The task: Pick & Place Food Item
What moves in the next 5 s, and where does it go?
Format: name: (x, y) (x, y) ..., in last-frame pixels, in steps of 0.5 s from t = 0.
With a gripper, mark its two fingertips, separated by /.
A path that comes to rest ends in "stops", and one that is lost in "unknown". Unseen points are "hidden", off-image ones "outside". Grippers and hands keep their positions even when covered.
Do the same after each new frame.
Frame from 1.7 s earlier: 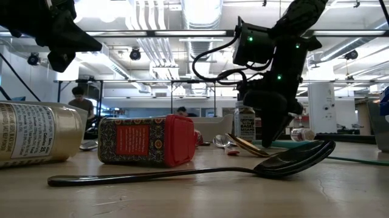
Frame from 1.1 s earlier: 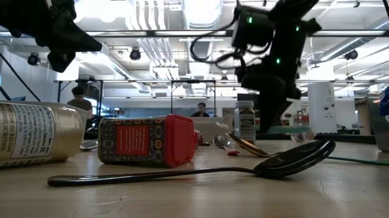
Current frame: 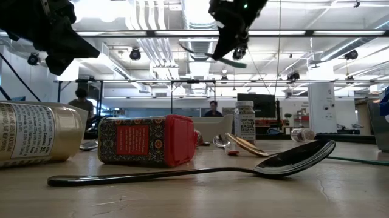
teal-handled spoon: (213, 56) (206, 80) (199, 103) (203, 113) (208, 121) (208, 121) hidden hidden hidden hidden hidden
robot's right gripper: (213, 61)/(214, 61) (205, 86)/(206, 86) (198, 107)/(198, 106) (200, 114)/(201, 114) (207, 121)/(208, 120) (205, 121)/(206, 121) (208, 131)/(209, 131) (208, 137)/(210, 136) (206, 136)/(209, 137) (206, 132)/(209, 133) (205, 122)/(209, 124)

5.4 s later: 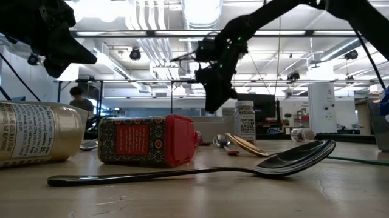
robot's right gripper: (207, 109)/(210, 111) (207, 87)/(211, 91) (221, 61)/(222, 65) (223, 49)/(224, 56) (228, 38)/(226, 49) (241, 43)/(237, 63) (246, 59)/(245, 64) (267, 70)/(264, 80) (273, 101)/(271, 110) (270, 111)/(274, 119) (274, 127)/(281, 133)

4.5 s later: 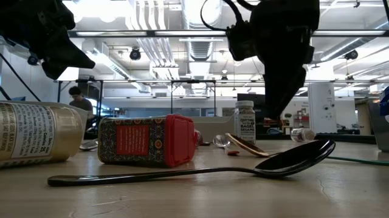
gold spoon with green handle: (305, 154) (305, 154) (305, 154) (305, 154) (305, 154) (304, 154) (296, 143) (271, 83) (220, 67) (202, 84) (201, 107)
robot's right gripper: (270, 111)/(274, 119) (274, 127)/(281, 133) (281, 143)/(288, 149) (288, 149)/(295, 154) (280, 151)/(286, 154) (288, 165)/(288, 160) (282, 154)/(282, 154) (254, 80)/(254, 80) (206, 65)/(206, 65) (195, 83)/(195, 83) (198, 109)/(198, 109)

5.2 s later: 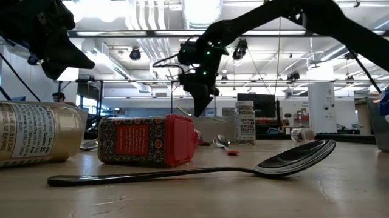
beige plastic bin: (204, 129) (206, 129) (210, 129) (213, 129) stops
robot's left gripper: (94, 66)/(94, 66) (94, 66)/(94, 66) (94, 66)/(94, 66) (94, 66)/(94, 66) (94, 66)/(94, 66) (94, 66)/(94, 66) (94, 66)/(94, 66) (94, 66)/(94, 66) (94, 66)/(94, 66) (94, 66)/(94, 66) (102, 51)/(102, 51)
robot's right gripper: (198, 116)/(198, 116) (201, 125)/(201, 125) (207, 132)/(207, 132) (208, 134)/(208, 134) (209, 137)/(213, 138) (205, 134)/(212, 135) (204, 117)/(211, 120) (211, 93)/(214, 94) (229, 41)/(231, 48) (249, 33)/(248, 44) (254, 44)/(252, 55)

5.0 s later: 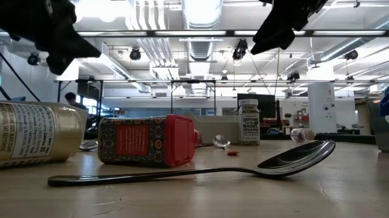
robot's left gripper: (101, 53)/(101, 53) (114, 19)/(114, 19) (120, 37)/(120, 37) (120, 39)/(120, 39) (100, 49)/(99, 35) (55, 77)/(59, 69) (15, 103)/(23, 98) (1, 107)/(7, 102) outside/(6, 116) outside (1, 149)/(17, 152)
robot's right gripper: (254, 43)/(252, 54) (252, 51)/(250, 62) (248, 49)/(247, 60) (248, 50)/(247, 60) (248, 49)/(246, 60) (248, 50)/(247, 61) (249, 50)/(247, 61) (252, 50)/(249, 62) stops

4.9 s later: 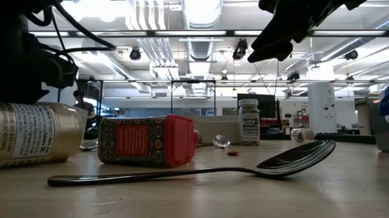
robot's left gripper: outside/(10, 153) outside/(15, 157) (8, 154)/(17, 156) outside/(8, 139) (47, 67)/(51, 48) outside outside outside outside outside outside
robot's right gripper: (252, 50)/(249, 62) (252, 50)/(249, 62) (252, 50)/(249, 62) (255, 44)/(246, 54) (235, 11)/(221, 13) outside outside outside outside outside outside

